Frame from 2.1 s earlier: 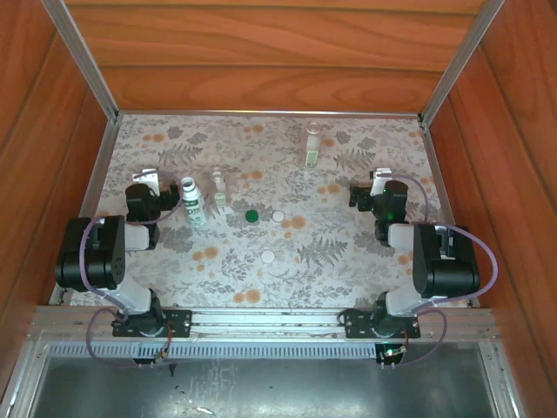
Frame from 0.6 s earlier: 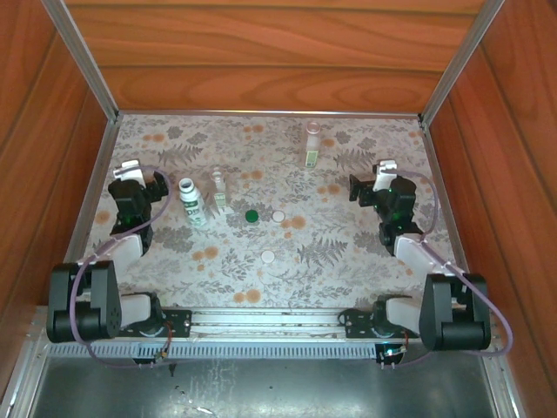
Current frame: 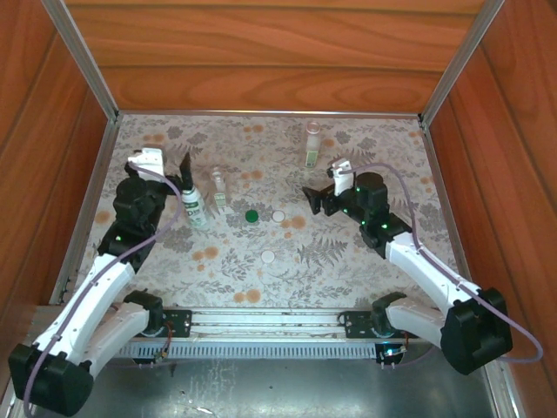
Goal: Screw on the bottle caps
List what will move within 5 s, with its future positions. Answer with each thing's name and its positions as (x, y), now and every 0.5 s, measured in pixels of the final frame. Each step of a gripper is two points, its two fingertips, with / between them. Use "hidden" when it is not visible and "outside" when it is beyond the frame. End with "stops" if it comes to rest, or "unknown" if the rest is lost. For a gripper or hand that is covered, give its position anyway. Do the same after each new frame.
white bottle with green label: (194, 206) (194, 206) (193, 206) (193, 206) (194, 203) (194, 199) (197, 200) (212, 206) (228, 212) (237, 216) (229, 220)
white bottle cap: (278, 216) hidden hidden hidden hidden hidden hidden hidden hidden hidden (306, 226)
robot's left gripper: (149, 150)/(187, 154) (170, 174)/(204, 182) (174, 188)/(204, 192) (178, 194)/(201, 196) (182, 192)/(199, 194) (183, 191)/(200, 194) (184, 192)/(200, 195) (194, 197)/(210, 202) (219, 205)/(233, 214) (230, 207)/(244, 217) (224, 211)/(238, 221)
robot's right gripper: (303, 189)/(329, 175) (248, 216)/(261, 184) (244, 219)/(257, 188) (244, 219)/(257, 187) (246, 208)/(266, 182) (244, 218)/(260, 203) (246, 221)/(257, 212) (250, 216)/(261, 209) (278, 224)/(290, 217) (285, 223)/(305, 214) (250, 215)/(267, 203)

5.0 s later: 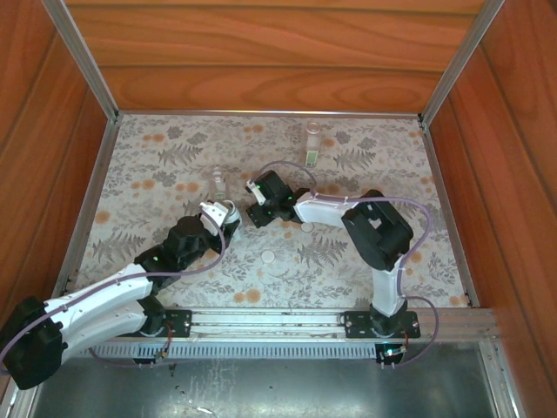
white bottle with green label: (229, 219) (233, 220) (249, 217) (256, 218) (256, 219) (265, 219) (272, 221) stops
green bottle cap: hidden hidden (273, 206) hidden hidden hidden (298, 198) stops
robot's left gripper: (224, 211)/(238, 221) (227, 214)/(240, 223) (249, 207)/(261, 217) (251, 209)/(263, 219) (252, 208)/(263, 219) (260, 209)/(270, 221) (266, 208)/(278, 226) (260, 204)/(277, 230) (257, 207)/(275, 232) (263, 203)/(279, 226) (270, 208)/(281, 224)
robot's right gripper: (251, 215)/(268, 203) (255, 212)/(267, 205) (287, 212)/(300, 207) (269, 212)/(284, 204) (270, 204)/(282, 199) (301, 205)/(313, 202) (302, 209)/(320, 205) (301, 206)/(320, 202) (298, 202)/(323, 197) stops

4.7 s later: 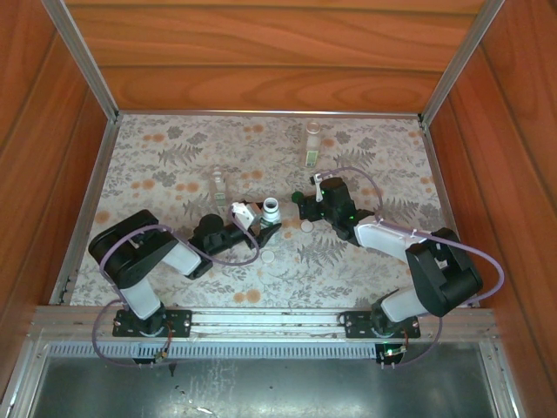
robot's right gripper: (298, 201)/(323, 195) (297, 200)/(322, 195) (288, 198)/(308, 194) (291, 200)/(305, 198) (292, 198)/(304, 195) (293, 192)/(305, 190) (290, 185)/(302, 181) (275, 190)/(286, 184) (267, 205)/(277, 197) (264, 212)/(274, 203) (265, 214)/(275, 204)

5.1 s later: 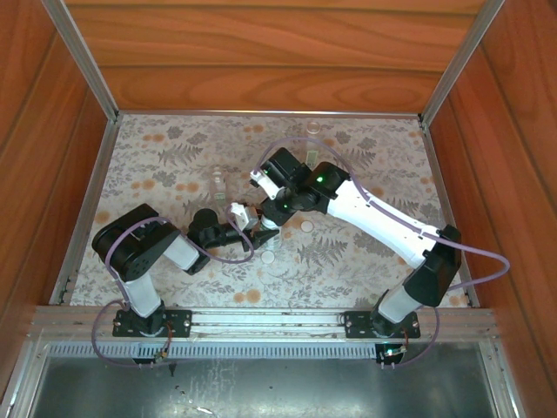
robot's right gripper: (266, 214)/(276, 205) (265, 214)/(276, 204) (265, 208)/(280, 195) (270, 208)/(279, 201) (271, 205)/(278, 201) (276, 214)/(279, 212) (278, 230)/(288, 209) (275, 227)/(276, 205) (272, 227)/(271, 209) (272, 226)/(271, 212) (268, 209)/(274, 198)

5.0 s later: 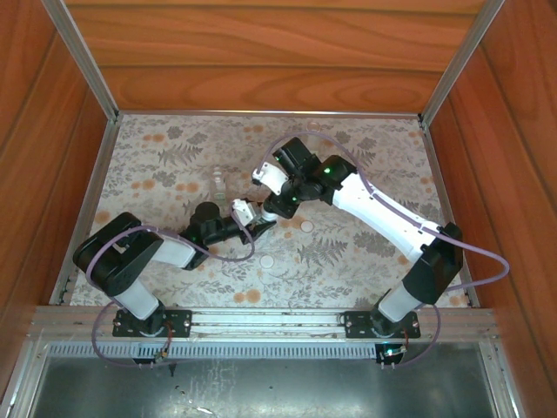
green bottle cap: hidden hidden (272, 212) hidden hidden (272, 223) stops
robot's left gripper: (269, 206)/(276, 222) (268, 203)/(276, 219) (266, 210)/(272, 228) (264, 215)/(269, 234) (264, 216)/(269, 234) (264, 216)/(269, 235) (263, 215)/(268, 234) (265, 217)/(270, 235) (265, 215)/(272, 240) (267, 219)/(272, 238) (269, 221)/(273, 239)
robot's right gripper: (268, 208)/(275, 198) (268, 204)/(284, 196) (283, 222)/(289, 198) (278, 235)/(275, 212) (276, 233)/(273, 213) (274, 230)/(273, 216) (269, 225)/(276, 214) (271, 225)/(281, 219) (270, 227)/(280, 220) (270, 228)/(279, 221) (279, 246)/(284, 224)

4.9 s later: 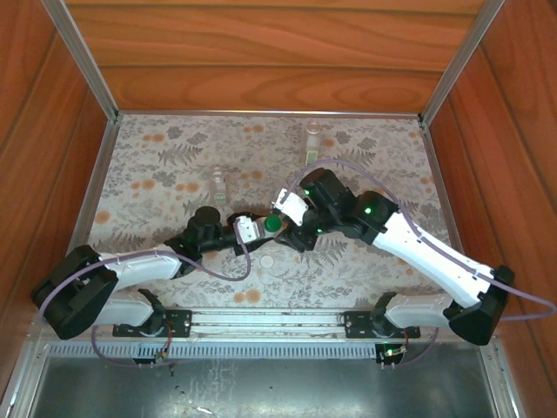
robot's right gripper: (276, 241)/(284, 223) (279, 243)/(277, 220) (273, 238)/(272, 223) (267, 225)/(275, 216) (268, 222)/(280, 220) (276, 236)/(283, 210) (273, 238)/(272, 218) (272, 235)/(272, 221) (269, 232)/(274, 220) (268, 245)/(273, 218) (255, 229)/(258, 214)

